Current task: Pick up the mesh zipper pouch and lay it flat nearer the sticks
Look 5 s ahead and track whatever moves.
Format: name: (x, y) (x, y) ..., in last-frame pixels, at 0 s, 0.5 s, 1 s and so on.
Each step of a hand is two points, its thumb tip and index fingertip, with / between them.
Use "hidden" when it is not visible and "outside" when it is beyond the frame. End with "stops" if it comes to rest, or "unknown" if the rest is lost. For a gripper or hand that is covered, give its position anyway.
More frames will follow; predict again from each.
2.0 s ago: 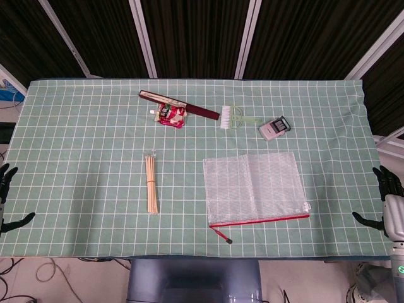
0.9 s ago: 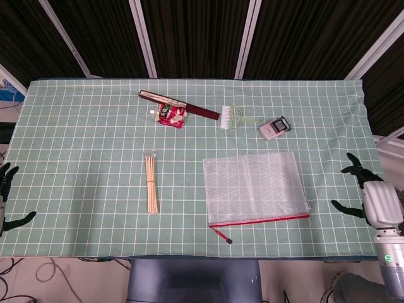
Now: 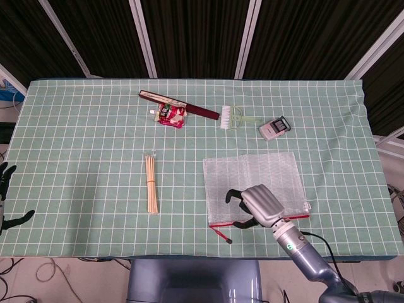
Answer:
mesh pouch with red zipper: (254, 189) (254, 189) (254, 189) (254, 189) (254, 189) (254, 189) (254, 189) (255, 189) (255, 186) (250, 180) (246, 179)
left robot hand: (34, 211)/(16, 166) (35, 211)/(17, 166) (35, 211)/(18, 166) (35, 211)/(18, 166) (35, 211)/(18, 166) (36, 211)/(18, 166) (36, 211)/(18, 166) (38, 211)/(20, 166) (59, 197)/(49, 149) (108, 179)/(112, 138) (151, 174)/(164, 147)
right robot hand: (234, 223)/(227, 202) (220, 242)/(215, 224) (220, 244)/(218, 232) (223, 241)/(221, 230) (223, 241)/(224, 231) (225, 237)/(225, 232) (226, 237)/(226, 233) (224, 233)/(225, 229) (218, 214)/(219, 209) (208, 194)/(208, 189) (202, 183)/(202, 179)

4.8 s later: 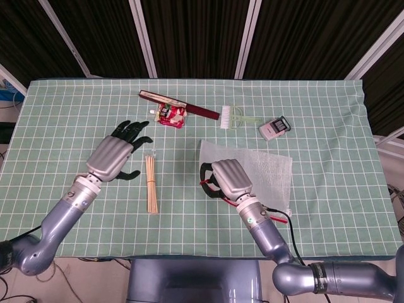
mesh pouch with red zipper: (247, 179) (244, 179) (243, 179) (243, 179) (243, 180) (243, 180) (241, 179) (237, 175) (234, 170) (212, 150) (205, 144)
left robot hand: (140, 172)/(152, 141) (169, 179)/(182, 157) (190, 182)/(200, 164) (198, 182)/(206, 170) (201, 182)/(207, 173) (203, 178)/(207, 172) (205, 169)/(208, 164) (207, 160)/(209, 156) (208, 152)/(209, 148) (183, 134)/(185, 129) (160, 129)/(161, 124)
right robot hand: (203, 184)/(203, 180) (201, 182)/(201, 178) (201, 181)/(201, 177) (202, 181)/(202, 177) (203, 181)/(203, 177) (208, 179)/(208, 176) (215, 179)/(215, 175) (221, 181)/(221, 177) (227, 181)/(228, 176) (254, 168)/(254, 165) (276, 161)/(277, 157)

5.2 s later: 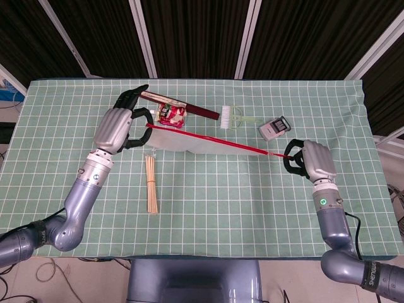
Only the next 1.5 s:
mesh pouch with red zipper: (203, 143) (210, 155) (215, 185) (215, 185)
left robot hand: (150, 128)/(151, 123) (153, 145)/(153, 124) (134, 159)/(138, 118) (69, 197)/(63, 151)
right robot hand: (285, 159)/(286, 155) (289, 161)/(287, 153) (292, 177)/(304, 131) (330, 202)/(341, 156)

